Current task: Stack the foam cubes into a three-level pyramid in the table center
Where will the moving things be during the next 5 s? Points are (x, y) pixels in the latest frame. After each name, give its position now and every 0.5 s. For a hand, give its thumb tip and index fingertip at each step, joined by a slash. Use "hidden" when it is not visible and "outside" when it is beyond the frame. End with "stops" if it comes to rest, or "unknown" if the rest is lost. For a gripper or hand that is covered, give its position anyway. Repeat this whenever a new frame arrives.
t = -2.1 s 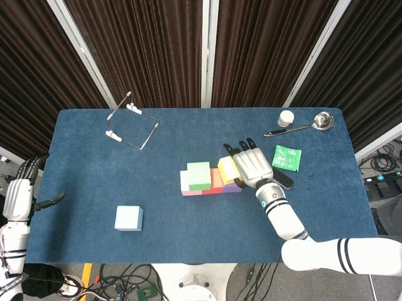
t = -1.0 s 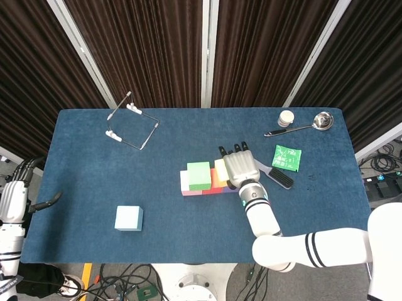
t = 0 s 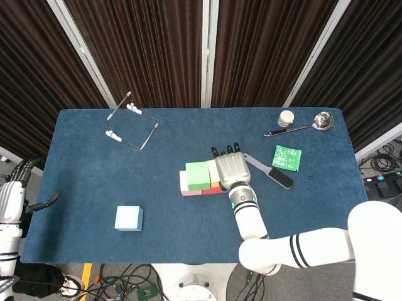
right robot hand: (220, 182)/(213, 147) (221, 183)/(214, 148) (222, 184)/(215, 149) (224, 184)/(216, 149) (221, 185)/(211, 150) (220, 185)/(207, 152) (219, 183)/(205, 150) (219, 181)/(208, 148) (217, 182)/(207, 149) (215, 183)/(204, 150) (214, 184)/(203, 150)

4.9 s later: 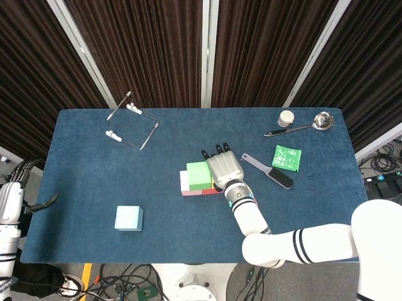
right robot hand: (214, 184)/(203, 150) (214, 184)/(202, 150) (214, 184)/(202, 150) (213, 183)/(201, 149) (208, 187)/(194, 152) (203, 187)/(188, 153) (201, 185)/(188, 151) (201, 184)/(188, 151) (201, 184)/(188, 151) (200, 184)/(186, 151) (191, 185)/(174, 148)

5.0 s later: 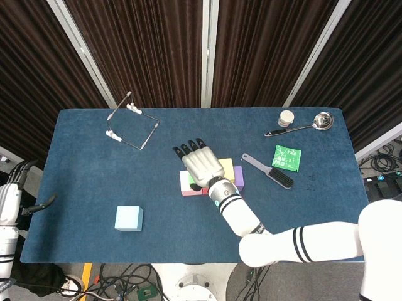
light blue foam cube: (129, 218) (129, 218) (129, 218) (129, 218) (129, 218) (129, 217) (121, 192) (132, 163) (184, 157) (199, 155) (209, 159)
left robot hand: (55, 194)/(38, 161) (55, 200)/(40, 164) (89, 230)/(87, 187) (122, 232)/(121, 188) (130, 231)/(130, 189) (128, 228)/(128, 189) (122, 204)/(115, 163) (133, 175)/(120, 131) (186, 169)/(178, 124) (201, 167)/(193, 123) (212, 171)/(205, 127)
right robot hand: (191, 185)/(174, 148) (169, 198)/(144, 159) (204, 170)/(190, 126) (241, 165)/(234, 121) (256, 164)/(251, 120) (261, 163)/(257, 120) (271, 158)/(271, 115) (287, 153)/(291, 110) (305, 147)/(315, 107) (314, 147)/(324, 106) (319, 148)/(329, 109)

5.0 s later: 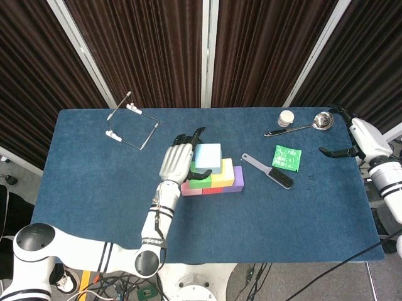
left robot hand: (212, 171)/(205, 127) (211, 174)/(206, 132) (209, 176)/(203, 134) (210, 176)/(205, 133) (207, 177)/(203, 135) (191, 181)/(188, 137) (127, 179)/(120, 134) (92, 199)/(86, 161) (81, 209)/(77, 171) (78, 212)/(74, 174) (78, 212)/(74, 174)
right robot hand: (319, 148)/(329, 109) (320, 150)/(329, 112) (318, 151)/(327, 113) (319, 151)/(328, 113) (318, 151)/(327, 112) (312, 152)/(319, 109) (269, 170)/(266, 122) (236, 182)/(227, 136) (213, 185)/(206, 142) (207, 180)/(201, 138) (206, 172)/(201, 134)

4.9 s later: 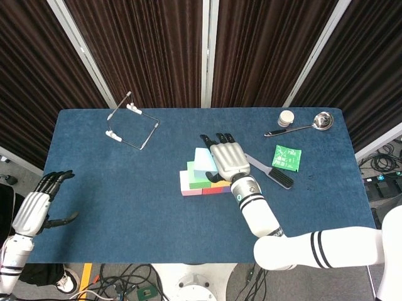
right robot hand: (207, 173)/(201, 135) (205, 166)/(199, 127) (215, 169)/(202, 132) (218, 172)/(203, 136) (215, 175)/(200, 140) (212, 174)/(197, 140) (212, 174)/(197, 138) (209, 174)/(195, 139) stops

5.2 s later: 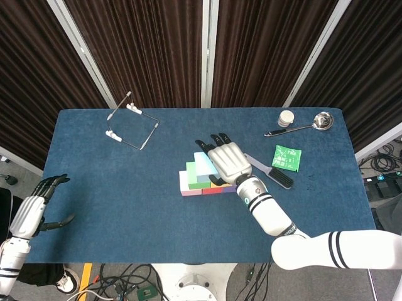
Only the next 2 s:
left robot hand: (75, 215)/(70, 179) (75, 215)/(70, 179) (72, 213)/(67, 176) (59, 207)/(48, 171) (57, 215)/(43, 175)
right robot hand: (209, 176)/(195, 141) (211, 177)/(196, 140) (222, 176)/(207, 135) (267, 189)/(258, 145) (310, 215)/(309, 174)

